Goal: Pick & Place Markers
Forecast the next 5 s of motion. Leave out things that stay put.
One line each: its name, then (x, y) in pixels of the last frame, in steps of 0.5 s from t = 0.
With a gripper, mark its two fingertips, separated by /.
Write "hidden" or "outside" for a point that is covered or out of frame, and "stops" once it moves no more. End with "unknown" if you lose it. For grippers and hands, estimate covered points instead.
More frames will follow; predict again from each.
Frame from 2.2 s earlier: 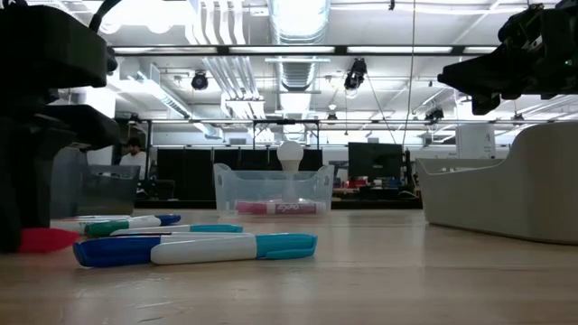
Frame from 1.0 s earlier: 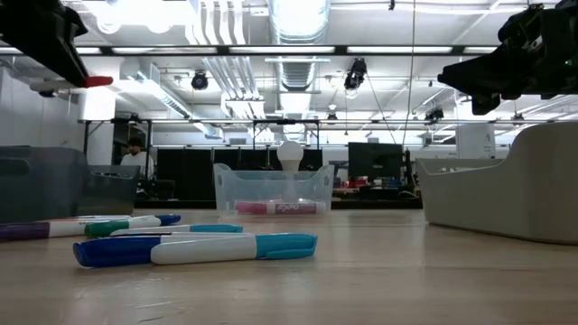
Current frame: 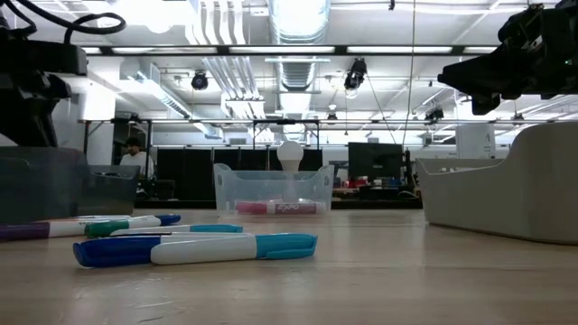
purple-capped marker: (49, 230) (49, 230) (49, 230) (49, 230) (49, 230) (43, 230) (44, 191) hidden hidden hidden hidden
dark gray plastic bin: (61, 184) (61, 184) (61, 184) (61, 184) (61, 184) (69, 183) (76, 186) stops
robot's left gripper: (51, 153)/(48, 154) (63, 150)/(58, 153) (115, 78)/(108, 70) (122, 110)/(107, 101) (66, 217)/(45, 222) (49, 230)/(36, 234) (47, 190)/(42, 190) (96, 116)/(95, 117) (87, 133)/(88, 135) (109, 125)/(110, 127) (143, 148)/(142, 148)

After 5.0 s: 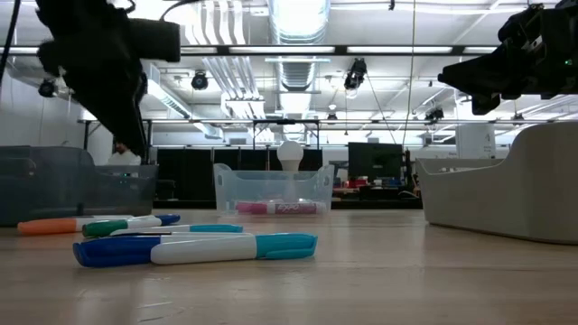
robot's left gripper: (143, 148)/(142, 148) (132, 193)/(132, 193) (114, 211)/(114, 211) (129, 192)/(129, 192) (109, 201)/(109, 201) (92, 209)/(92, 209) (91, 220)/(91, 220) (114, 192)/(114, 192) (123, 182)/(122, 184) (119, 177)/(114, 182) (60, 174)/(43, 177)

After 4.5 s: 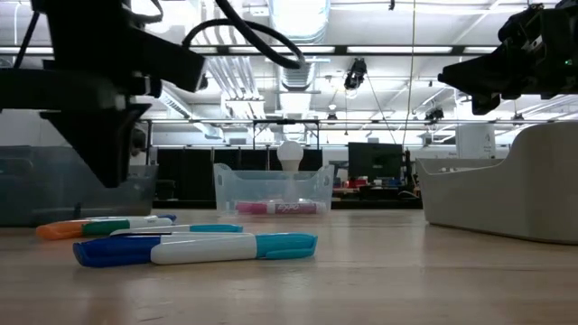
turquoise-capped marker: (235, 248) (235, 248) (235, 248) (235, 248) (235, 248) (235, 248) (235, 248) (236, 248) (231, 247) (219, 245) (214, 244)
black-capped marker: (175, 242) (175, 242) (175, 242) (175, 242) (175, 242) (175, 242) (175, 242) (175, 242) (171, 242) (165, 242) (161, 240)
robot's left gripper: (119, 177)/(114, 182) (60, 174)/(43, 177) (156, 117)/(144, 115) (202, 109)/(190, 99) (232, 105)/(225, 98) (249, 105)/(244, 98) (250, 120)/(244, 114) (223, 187)/(215, 185) (227, 244)/(218, 246) (230, 256)/(230, 256) (223, 228)/(223, 228)

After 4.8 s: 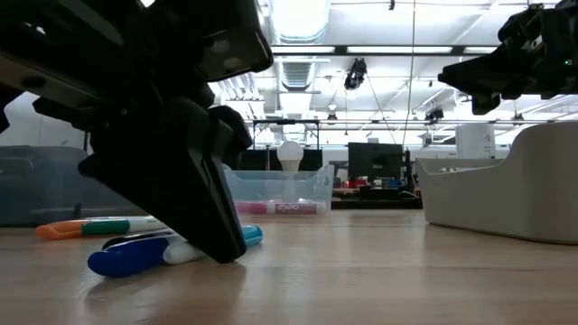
orange-capped marker: (85, 227) (85, 227) (85, 227) (85, 227) (85, 227) (85, 227) (81, 226) (77, 226) (72, 225) stops
turquoise-capped marker: (175, 233) (172, 232) (168, 231) (163, 230) (142, 226) (134, 225) (135, 225) (138, 225) stops
black-capped marker: (165, 241) (156, 239) (146, 237) (152, 235) (127, 234) (119, 234) (114, 196) (109, 148) (103, 100) (88, 118) hidden
robot's left gripper: (230, 253)/(229, 253) (207, 208)/(207, 208) (196, 211)/(193, 216) (194, 214)/(192, 222) (188, 229)/(183, 237) (168, 231)/(159, 238) (142, 236)/(136, 240) (133, 186)/(129, 187) (131, 86)/(131, 86) (96, 143)/(96, 145) (98, 155)/(98, 159)

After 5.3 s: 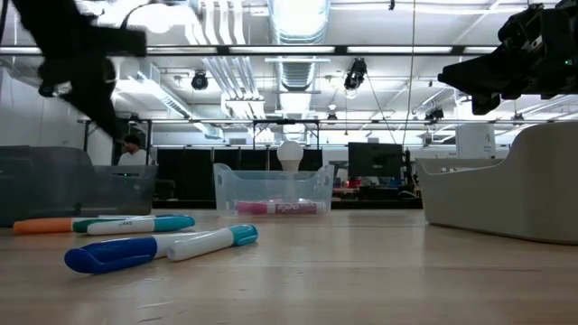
turquoise-capped marker: (141, 225) (141, 225) (140, 225) (141, 225) (143, 225) (149, 163) (115, 149) (90, 145) hidden hidden hidden
robot's left gripper: (117, 135)/(117, 138) (178, 100)/(176, 91) (166, 188)/(163, 190) (159, 217)/(155, 223) (150, 227)/(148, 229) (161, 166)/(160, 167) (127, 119)/(127, 122) (86, 149)/(85, 152) (95, 145)/(93, 154) (136, 121)/(134, 128) (159, 155)/(153, 156)

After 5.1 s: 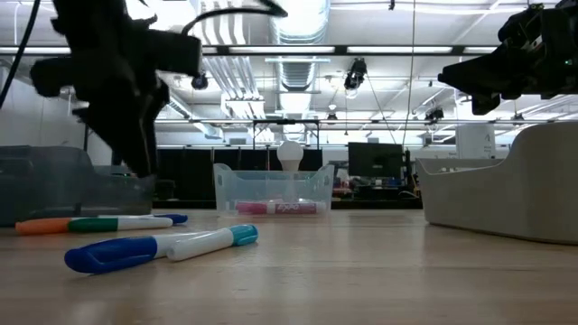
green-capped marker: (120, 224) (120, 224) (111, 224) (110, 224) (107, 225) (91, 230) (27, 242) (18, 248) stops
blue-capped marker: (142, 219) (142, 219) (142, 219) (142, 219) (142, 221) (141, 224) (134, 228) (132, 228) (135, 229) (129, 208) (135, 124)
robot's left gripper: (152, 166)/(147, 170) (138, 204)/(130, 209) (121, 224)/(112, 227) (128, 206)/(121, 209) (119, 219)/(113, 224) (117, 224)/(110, 226) (98, 225)/(95, 225) (109, 220)/(103, 219) (114, 234)/(108, 234) (106, 208)/(104, 208) (123, 123)/(122, 123)

